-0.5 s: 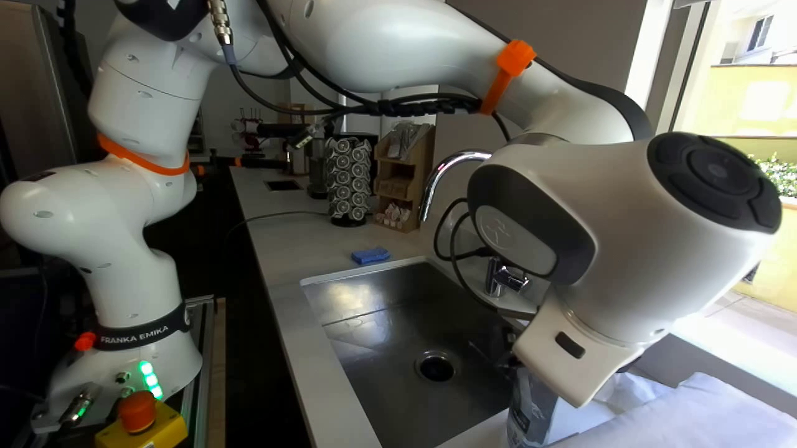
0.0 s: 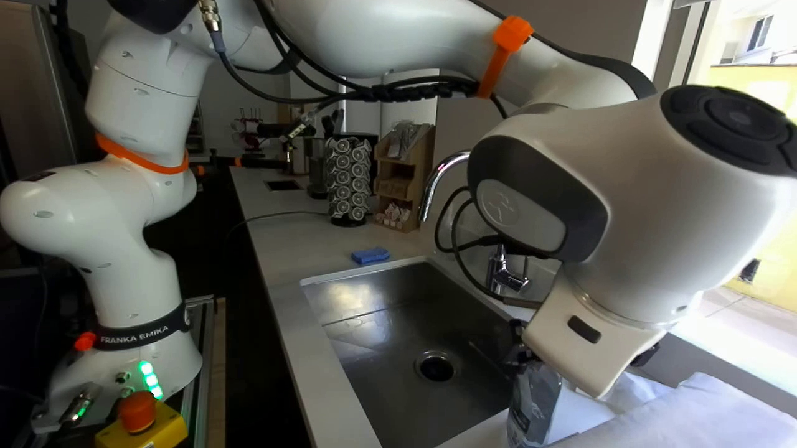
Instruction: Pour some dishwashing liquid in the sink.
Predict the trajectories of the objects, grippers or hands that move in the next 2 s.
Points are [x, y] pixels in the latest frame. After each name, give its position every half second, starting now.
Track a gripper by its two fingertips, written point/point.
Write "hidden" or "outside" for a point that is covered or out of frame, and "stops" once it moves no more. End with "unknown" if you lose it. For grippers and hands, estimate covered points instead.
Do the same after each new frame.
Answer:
gripper: [518, 370]/[589, 372] [522, 362]/[594, 353] [521, 340]/[580, 312] [541, 305]/[568, 265] [535, 270]/[533, 233]

